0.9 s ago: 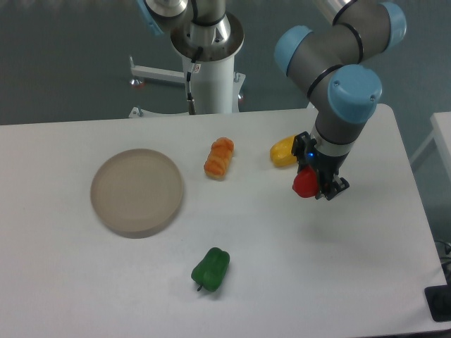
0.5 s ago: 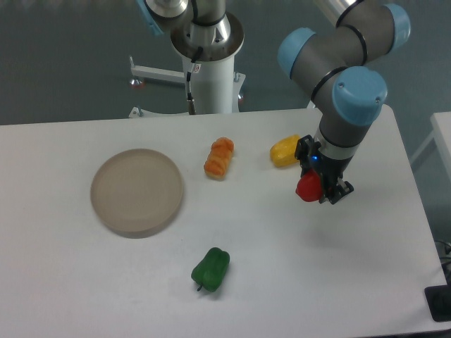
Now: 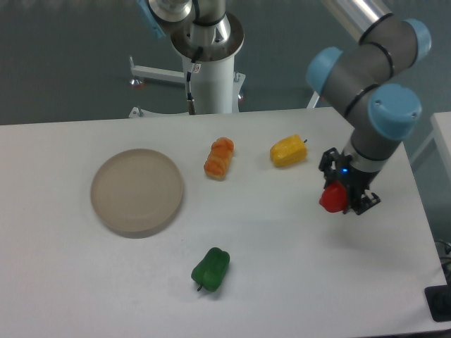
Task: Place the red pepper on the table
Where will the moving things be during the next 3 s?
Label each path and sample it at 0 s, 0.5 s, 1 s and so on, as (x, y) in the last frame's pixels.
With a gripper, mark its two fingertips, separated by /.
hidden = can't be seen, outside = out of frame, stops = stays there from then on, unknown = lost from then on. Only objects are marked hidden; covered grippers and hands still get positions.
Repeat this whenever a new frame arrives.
gripper: (337, 204)/(332, 198) (343, 205)/(339, 200) (342, 199)/(333, 187) (355, 205)/(331, 178) (326, 208)/(302, 176) (302, 211)/(279, 178) (307, 199)/(284, 166)

